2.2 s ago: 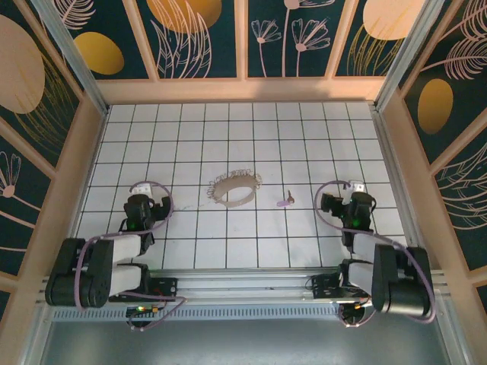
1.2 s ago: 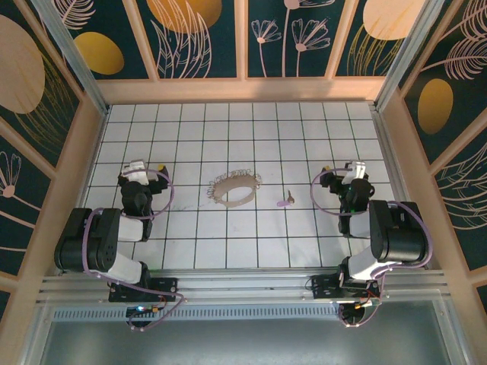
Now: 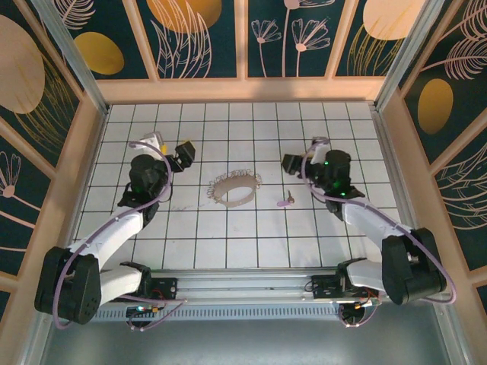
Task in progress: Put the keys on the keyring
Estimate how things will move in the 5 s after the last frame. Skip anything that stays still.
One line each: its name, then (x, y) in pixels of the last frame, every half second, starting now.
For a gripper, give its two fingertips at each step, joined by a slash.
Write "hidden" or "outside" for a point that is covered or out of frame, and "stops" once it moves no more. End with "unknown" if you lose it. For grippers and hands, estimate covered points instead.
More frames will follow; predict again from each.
robot's left gripper: (166, 145)/(188, 141) (191, 164)/(211, 162) (192, 167)/(212, 163) stops
robot's right gripper: (285, 155)/(301, 156) (261, 188)/(270, 187) (257, 190)/(264, 190) (254, 187)/(260, 187) (253, 189)/(257, 189) (252, 191)/(256, 191) (250, 186)/(257, 186) (248, 186)/(254, 186) (247, 188)/(253, 187) (251, 188)/(258, 187) (251, 190)/(257, 189)

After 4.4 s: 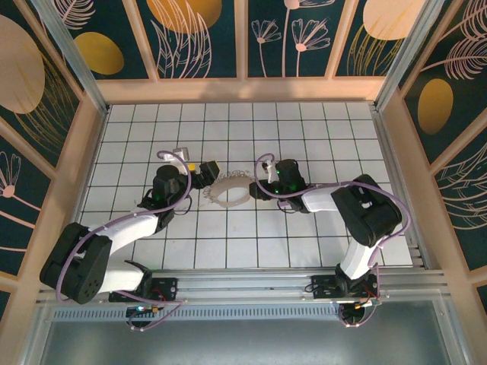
metal plate with keyrings: (230, 189) (230, 189) (229, 188) (228, 188) (227, 188) (230, 184) (235, 178) (239, 173) (228, 191) (224, 201) (228, 205)
robot's left gripper: (195, 165)/(215, 162) (195, 165)/(216, 162) (196, 165)/(216, 162) (196, 166)/(216, 163) (196, 166)/(216, 162) (197, 133)/(219, 132) (212, 132)/(229, 135) (209, 132)/(228, 134) stops
robot's right gripper: (250, 188)/(257, 186) (251, 191)/(257, 189) (251, 190)/(255, 189) (252, 189)/(253, 189) (252, 188)/(252, 188) (245, 158)/(245, 158) (248, 147)/(248, 147) (241, 151)/(241, 151) (234, 161)/(234, 161) (246, 191)/(247, 191) (249, 197)/(251, 197)

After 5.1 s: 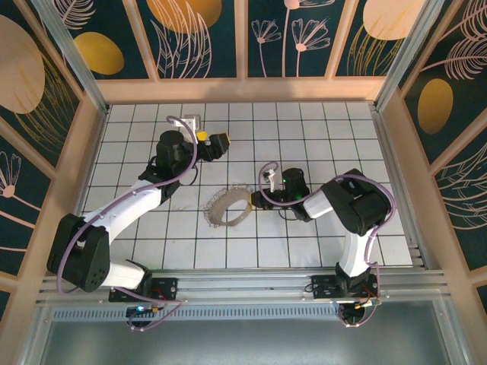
metal plate with keyrings: (228, 205) (228, 205) (228, 205) (228, 205) (228, 205) (228, 205) (233, 191) (244, 164) stops
robot's left gripper: (207, 133)/(226, 134) (207, 134)/(226, 135) (207, 134)/(227, 134) (207, 134)/(227, 135) (207, 134)/(227, 135) (208, 135)/(227, 136) (208, 124)/(229, 125) (227, 122)/(239, 127) (243, 127)/(247, 131) (249, 131)/(251, 135) (250, 133)/(252, 136)
robot's right gripper: (249, 197)/(251, 197) (251, 199)/(253, 198) (251, 199)/(254, 199) (250, 199)/(253, 198) (250, 198)/(252, 198) (252, 199)/(252, 199) (248, 168)/(248, 168) (254, 143)/(254, 143) (256, 141)/(256, 140) (256, 137)/(256, 137) (255, 136)/(255, 136)

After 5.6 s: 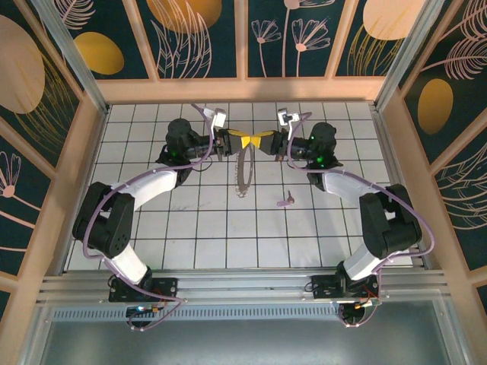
metal plate with keyrings: (244, 170) (246, 171) (251, 171) (259, 169) (259, 169) (258, 169) (255, 169) (251, 166) (256, 159) (257, 153) (250, 151)
robot's left gripper: (250, 138)/(250, 139) (249, 141)/(249, 142) (248, 141)/(248, 141) (252, 144)/(252, 144) (252, 145)/(252, 146) (252, 146)/(252, 146) (252, 146)/(252, 146) (243, 132)/(250, 141) (237, 123)/(246, 131) (243, 127)/(247, 132) (244, 125)/(246, 128)
robot's right gripper: (253, 138)/(253, 138) (251, 138)/(251, 138) (250, 137)/(250, 137) (261, 129)/(264, 126) (264, 143)/(267, 140) (256, 148)/(258, 146) (257, 145)/(257, 145) (257, 144)/(257, 144) (261, 139)/(261, 139) (262, 130)/(263, 130) (259, 125)/(259, 125)

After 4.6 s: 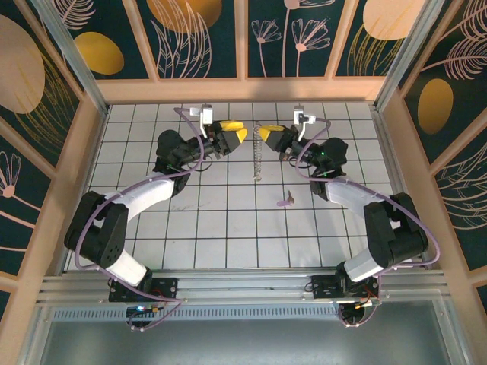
metal plate with keyrings: (257, 151) (250, 151) (250, 148) (250, 152) (249, 153) (247, 150) (248, 152) (254, 157) (255, 160) (256, 163) (256, 165)
robot's left gripper: (243, 125)/(246, 131) (244, 125)/(245, 128) (245, 126)/(246, 129) (247, 129)/(248, 131) (248, 129)/(248, 130) (248, 129)/(248, 129) (250, 132)/(250, 132) (255, 138)/(255, 138) (256, 142)/(256, 142) stops
robot's right gripper: (261, 129)/(261, 129) (259, 125)/(260, 125) (256, 126)/(256, 126) (253, 129)/(253, 129) (252, 129)/(253, 129) (253, 129)/(253, 129) (261, 128)/(263, 126) (271, 134)/(275, 131) (267, 146)/(271, 143) (266, 148)/(268, 145) (263, 146)/(264, 143)

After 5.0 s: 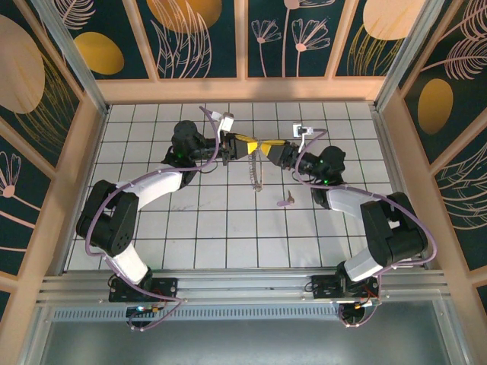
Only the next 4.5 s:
metal plate with keyrings: (256, 165) (256, 165) (254, 153) (257, 166) (256, 158) (261, 153) (258, 152) stops
robot's left gripper: (257, 144)/(257, 144) (257, 144)/(257, 144) (255, 141)/(255, 141) (256, 142)/(256, 142) (253, 135)/(256, 140) (245, 131)/(247, 133) (251, 135)/(252, 136) stops
robot's right gripper: (262, 145)/(264, 143) (261, 144)/(261, 142) (262, 141)/(262, 141) (260, 142)/(260, 142) (261, 143)/(261, 143) (266, 133)/(266, 133) (261, 131)/(261, 131) stops

